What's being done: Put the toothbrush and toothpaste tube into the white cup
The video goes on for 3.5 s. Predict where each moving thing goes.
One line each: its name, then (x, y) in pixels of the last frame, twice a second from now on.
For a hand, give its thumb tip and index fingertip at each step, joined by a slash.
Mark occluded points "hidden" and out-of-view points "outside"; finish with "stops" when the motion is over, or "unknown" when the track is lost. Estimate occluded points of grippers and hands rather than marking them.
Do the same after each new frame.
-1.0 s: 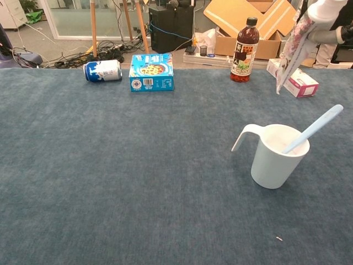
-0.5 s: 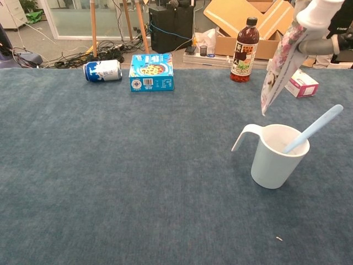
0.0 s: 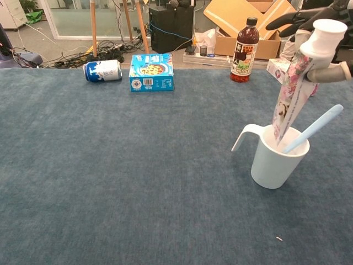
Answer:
floral toothpaste tube: (302, 76) (305, 93) (295, 114) (287, 126) (284, 125) (282, 122) stops
five-fingered robot hand: (308, 76)/(299, 54) (309, 88)/(302, 68) (298, 109)/(293, 91) (293, 122)/(287, 105) (293, 127)/(281, 106) (294, 126)/(274, 107) (303, 122)/(271, 93) (317, 117)/(276, 71)

